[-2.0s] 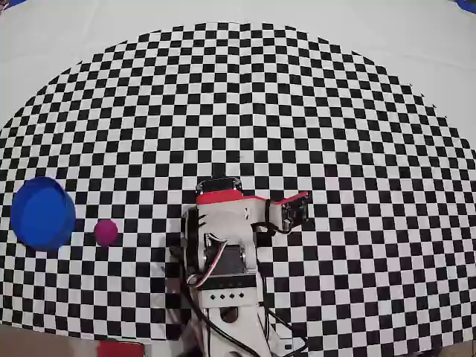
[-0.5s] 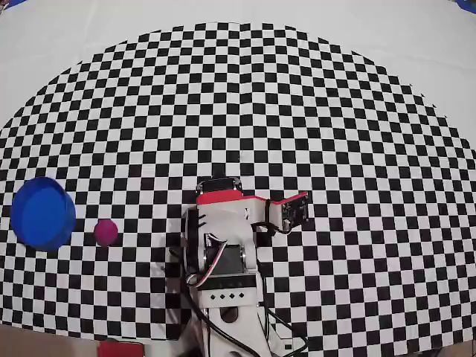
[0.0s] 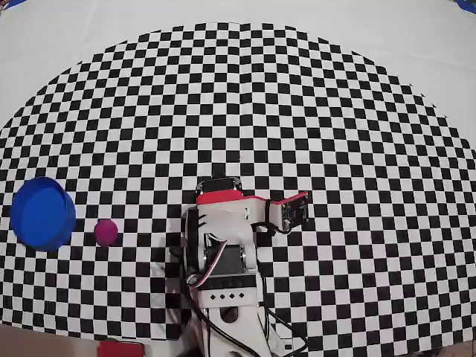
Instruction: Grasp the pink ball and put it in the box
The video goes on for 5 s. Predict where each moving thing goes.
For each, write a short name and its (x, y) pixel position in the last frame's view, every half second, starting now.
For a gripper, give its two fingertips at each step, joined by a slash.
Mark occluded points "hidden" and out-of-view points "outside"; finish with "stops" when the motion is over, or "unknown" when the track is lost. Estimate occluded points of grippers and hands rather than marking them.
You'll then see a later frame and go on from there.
gripper: (223, 156)/(223, 156) (223, 156)/(223, 156) (223, 156)/(223, 156) (223, 156)/(223, 156) (223, 156)/(223, 156) (223, 156)/(223, 156) (222, 144)/(222, 143) (220, 100)/(214, 81) (223, 95)/(200, 78) (223, 93)/(184, 93) (216, 92)/(177, 97)

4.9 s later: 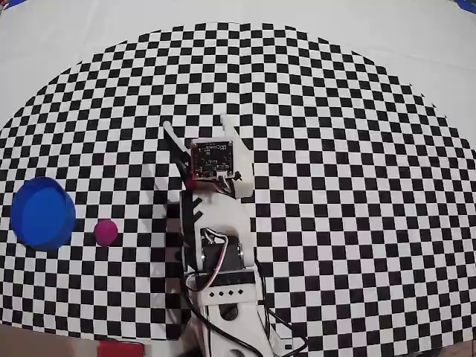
gripper: (218, 92)/(179, 97) (181, 95)/(143, 107) (126, 110)/(91, 131) (78, 142)/(50, 171) (58, 165)/(36, 196) (62, 171)/(40, 201) (69, 179)/(48, 208) (79, 176)/(56, 203) (85, 181)/(63, 206) (90, 185)/(68, 210) (92, 188)/(71, 212)

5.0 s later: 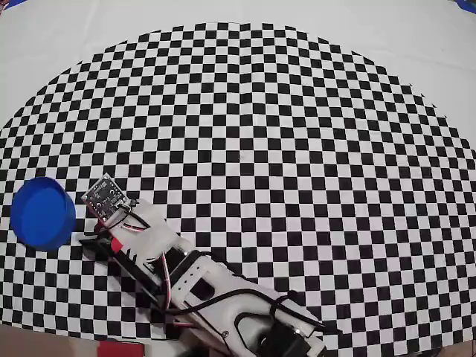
gripper: (92, 188)/(71, 212) (96, 191)/(75, 215) (101, 194)/(79, 217) (102, 196)/(81, 219) (99, 193)/(78, 216) (95, 189)/(74, 212) (95, 190)/(75, 212) (97, 194)/(76, 217) stops

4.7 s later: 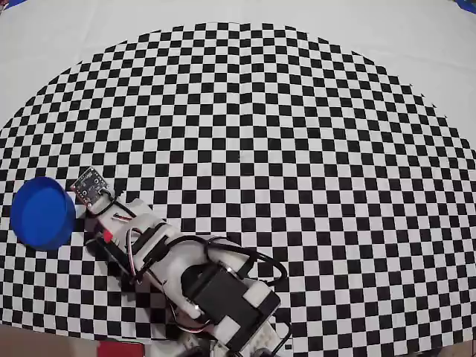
pink ball: hidden hidden hidden hidden hidden hidden (83, 222) (75, 225) (71, 223) (67, 221) (57, 214)
gripper: (98, 197)/(79, 219) (99, 198)/(79, 220) (98, 200)/(79, 222) (97, 201)/(89, 210) (91, 193)/(83, 203) (81, 184)/(73, 195) (69, 185)/(61, 196) (62, 194)/(54, 206) (61, 195)/(53, 207) (54, 190)/(46, 202) (43, 182)/(36, 194)

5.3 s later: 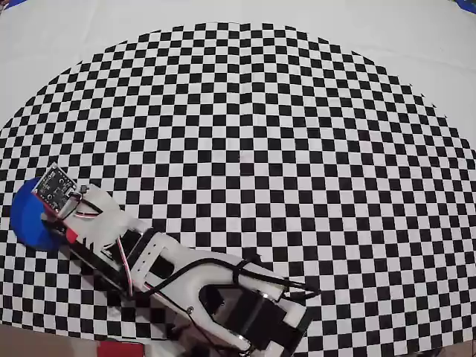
pink ball: (52, 210) hidden hidden hidden hidden hidden hidden hidden hidden hidden (40, 233)
gripper: (39, 178)/(32, 191) (34, 175)/(27, 187) (30, 173)/(24, 185) (28, 177)/(21, 189) (29, 179)/(22, 190) (28, 178)/(22, 189) (28, 179)/(22, 190) (28, 179)/(22, 190) (28, 179)/(22, 190) (27, 179)/(13, 205) (19, 143)/(0, 166)

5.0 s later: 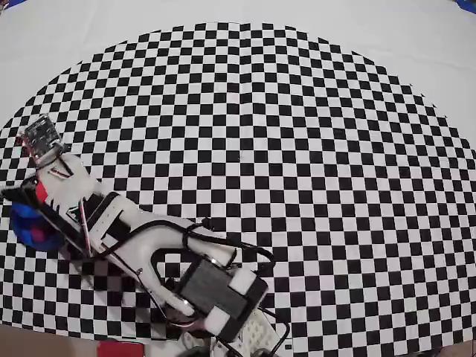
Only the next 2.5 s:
gripper: (19, 143)/(0, 166) (100, 51)/(97, 49) (195, 80)/(195, 80) (216, 127)/(215, 126) (230, 156)/(230, 156) (236, 158)/(236, 158)

